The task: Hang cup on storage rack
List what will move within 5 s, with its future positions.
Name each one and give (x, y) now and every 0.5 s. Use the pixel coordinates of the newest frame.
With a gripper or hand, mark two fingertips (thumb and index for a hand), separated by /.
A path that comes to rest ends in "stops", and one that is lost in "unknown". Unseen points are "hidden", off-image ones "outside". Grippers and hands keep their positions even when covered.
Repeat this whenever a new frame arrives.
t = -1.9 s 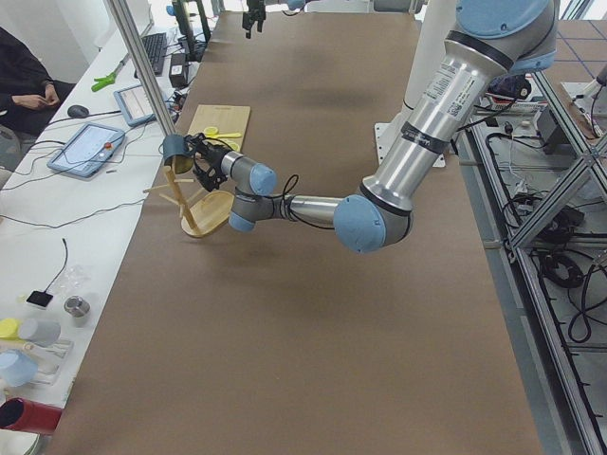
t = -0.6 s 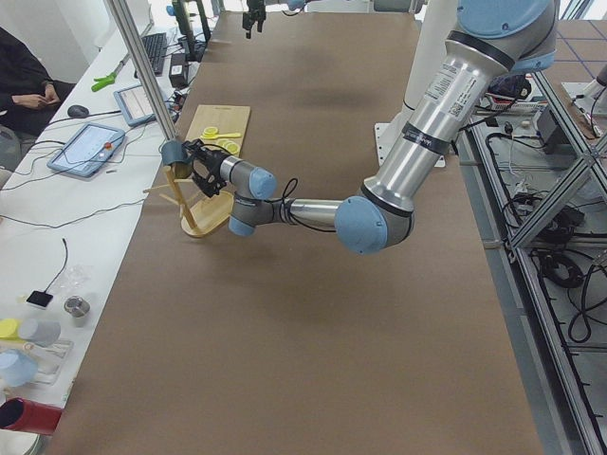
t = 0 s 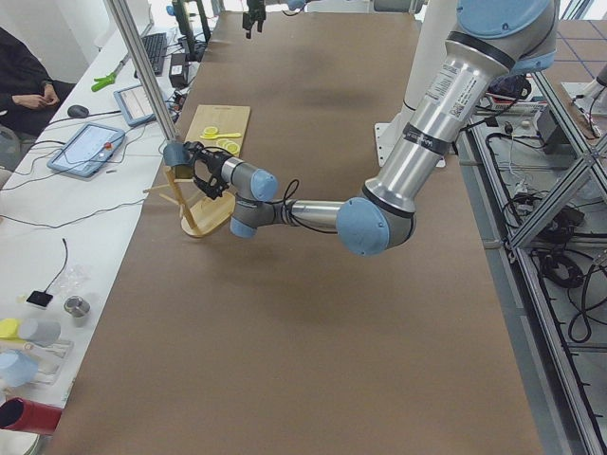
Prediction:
robot's left gripper: (191, 150)/(187, 147) (190, 147)/(187, 144) (190, 146)/(186, 143) (190, 148)/(186, 145) (190, 148)/(185, 145) (190, 150)/(183, 145) (189, 151)/(179, 144) (196, 152)/(178, 139) (209, 146)/(190, 132) (206, 132)/(184, 113) (186, 135)/(169, 104)

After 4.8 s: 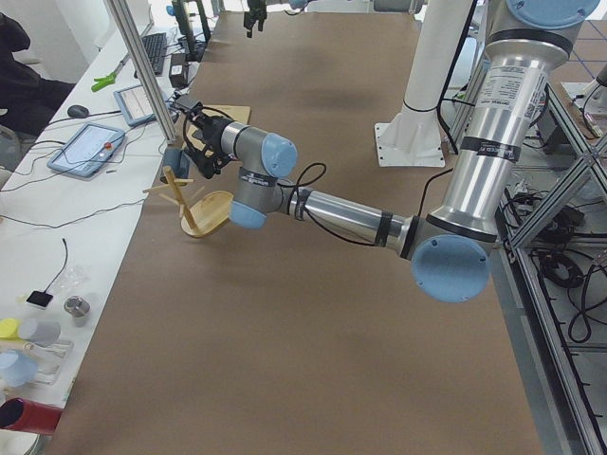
human hand on the left: outside outside (27, 63)/(30, 66) (34, 69)/(37, 72) (48, 82)/(51, 83) (61, 94)/(65, 94) outside outside outside outside outside
human hand on the right: outside outside (34, 63)/(39, 66) (40, 68)/(45, 71) (51, 78)/(55, 81) (62, 88)/(66, 91) (69, 85)/(73, 89) (73, 81)/(77, 84) stops
robot's left gripper: (192, 132)/(174, 105) (170, 143)/(159, 106) (148, 178)/(146, 138) (126, 220)/(135, 183) (126, 264)/(142, 232) (172, 306)/(180, 271) (189, 314)/(198, 281) (206, 327)/(214, 294) (212, 324)/(224, 292) stops
robot's right gripper: (250, 41)/(260, 34) (251, 40)/(260, 33) (250, 36)/(259, 28) (251, 27)/(258, 17) (261, 15)/(265, 2) (271, 10)/outside (283, 10)/(286, 1) (296, 14)/(298, 5) (299, 14)/(301, 6) (296, 13)/(299, 7) (292, 12)/(296, 6)

